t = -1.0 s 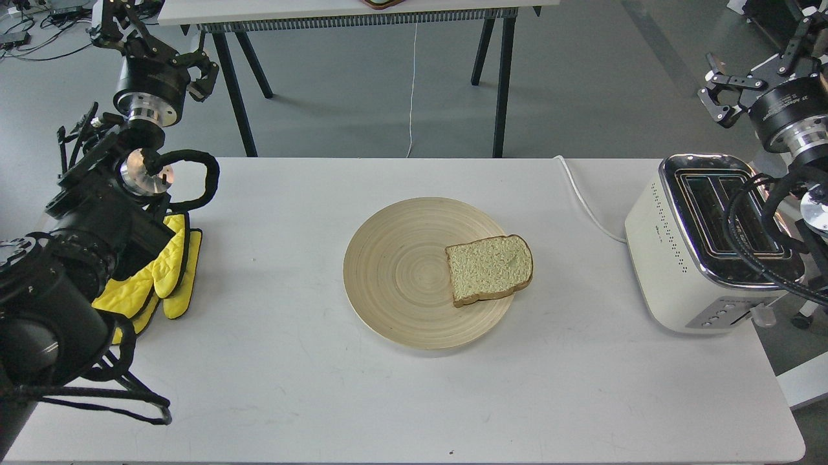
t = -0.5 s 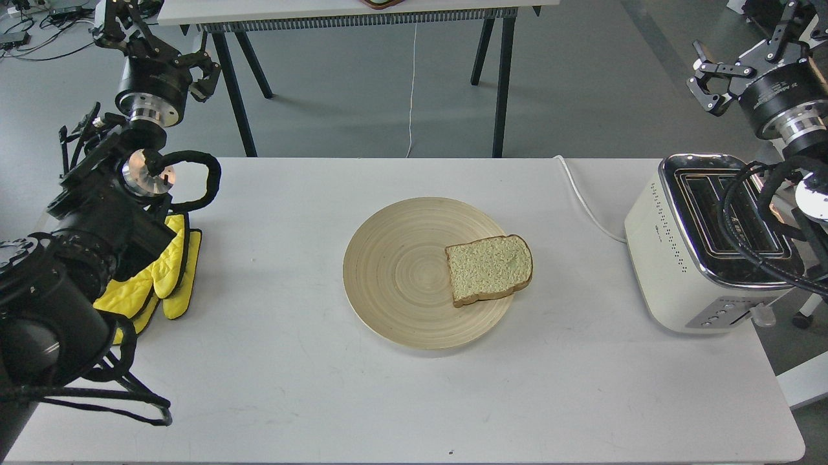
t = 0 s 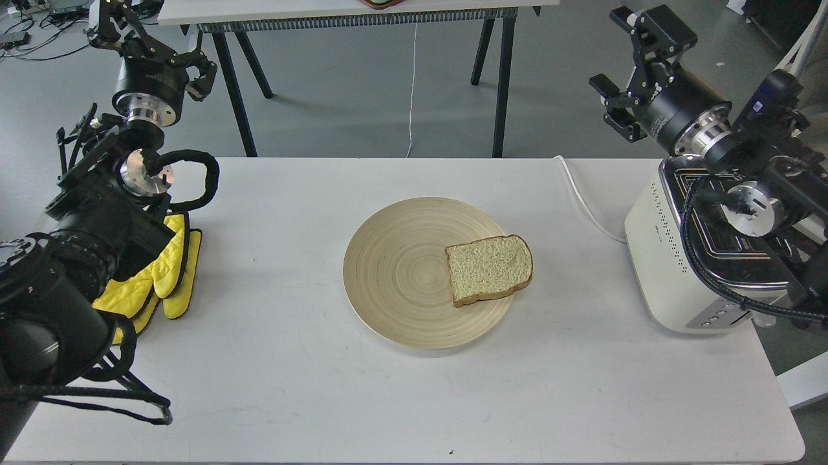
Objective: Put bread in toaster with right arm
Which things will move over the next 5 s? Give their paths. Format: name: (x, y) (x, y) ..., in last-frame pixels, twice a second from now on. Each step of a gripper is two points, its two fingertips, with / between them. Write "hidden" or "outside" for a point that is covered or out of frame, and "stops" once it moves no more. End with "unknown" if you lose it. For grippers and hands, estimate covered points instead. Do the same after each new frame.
slice of bread: (488, 269) (488, 269) (488, 269) (487, 268) (489, 265) (596, 222) (730, 173) (738, 189) (720, 202) (708, 207) (708, 207)
robot's right gripper: (612, 23)/(595, 81) (538, 174)/(555, 203) (527, 236)/(547, 257) (522, 258)/(530, 266) (525, 255)/(525, 255) (628, 131)/(628, 131) (793, 106)/(794, 106) (785, 157)/(788, 157) (747, 133)/(787, 147) outside/(717, 25) outside/(665, 24)

